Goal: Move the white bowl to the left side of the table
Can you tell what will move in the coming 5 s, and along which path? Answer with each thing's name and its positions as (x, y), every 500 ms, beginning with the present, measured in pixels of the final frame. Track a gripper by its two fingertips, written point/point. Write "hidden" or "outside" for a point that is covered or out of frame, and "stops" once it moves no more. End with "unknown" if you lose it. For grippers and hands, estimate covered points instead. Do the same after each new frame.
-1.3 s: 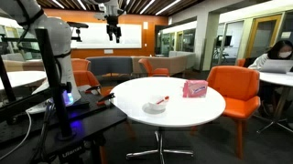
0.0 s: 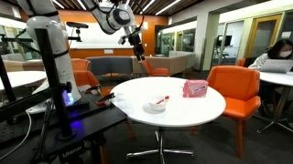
white bowl: (158, 104) (158, 104) (158, 104) (158, 104) (158, 104) (157, 99) (157, 94) (154, 90) (148, 89) (146, 92) (147, 93)
red marker: (163, 100) (163, 100) (163, 100) (163, 100) (163, 100) (162, 96) (162, 91) (159, 87) (152, 86) (150, 88) (151, 89)
gripper: (144, 60)/(140, 61) (156, 78)/(153, 78) (157, 89)/(155, 89) (157, 94)/(155, 94) (157, 97)/(155, 97) (157, 99)/(157, 99) (158, 96)/(157, 96) (153, 86)/(153, 86) (146, 87)/(146, 87) stops

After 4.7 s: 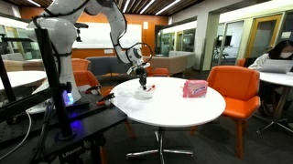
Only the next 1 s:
gripper: (145, 89)/(145, 90) (147, 86)/(145, 87) (149, 72)/(144, 71)

